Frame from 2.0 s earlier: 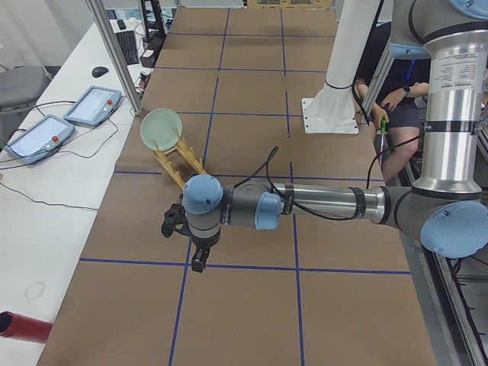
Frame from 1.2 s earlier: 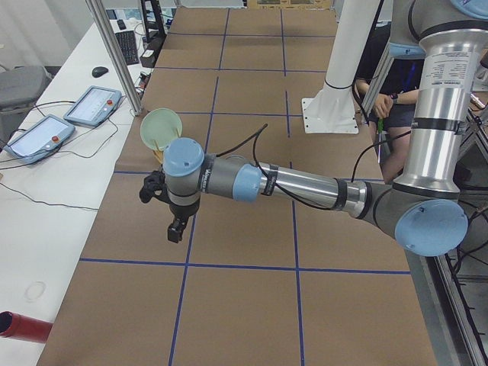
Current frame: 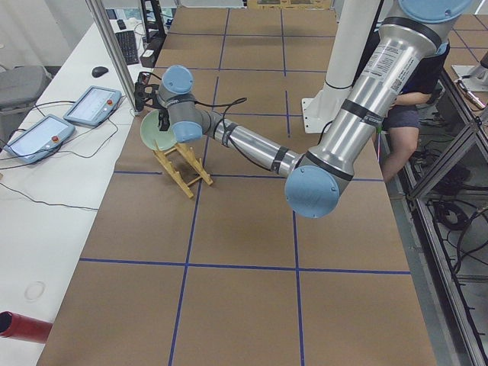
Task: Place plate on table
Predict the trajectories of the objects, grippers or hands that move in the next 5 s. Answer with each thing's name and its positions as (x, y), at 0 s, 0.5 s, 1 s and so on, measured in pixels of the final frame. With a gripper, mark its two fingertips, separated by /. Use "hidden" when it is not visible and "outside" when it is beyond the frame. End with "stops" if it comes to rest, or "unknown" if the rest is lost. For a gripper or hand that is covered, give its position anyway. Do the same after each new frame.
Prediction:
pale green plate: (161, 129) (161, 129) (160, 129) (159, 130) (157, 129) (151, 123) (145, 116) (150, 108) (169, 97) (185, 101) (200, 117)
robot's left gripper: (161, 126)/(161, 104) (158, 116)/(157, 95) (159, 119)/(156, 99) (158, 116)/(156, 103) (156, 111)/(156, 110) (155, 106)/(155, 106) (146, 96)/(146, 95) (151, 80)/(150, 79) (168, 69)/(168, 68) (196, 82)/(196, 81) (216, 104)/(217, 104)

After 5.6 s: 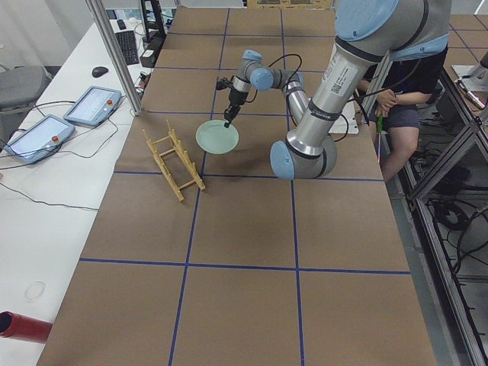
pale green plate: (217, 136) (225, 143) (226, 146) (226, 149) stops
robot's left gripper: (225, 127)/(226, 127) (235, 135)/(235, 135) (227, 132)/(235, 129) (200, 114)/(212, 109) (173, 122)/(190, 114) (163, 171)/(180, 155) (169, 239)/(184, 215) (193, 269)/(205, 242) (202, 276)/(212, 248) stops

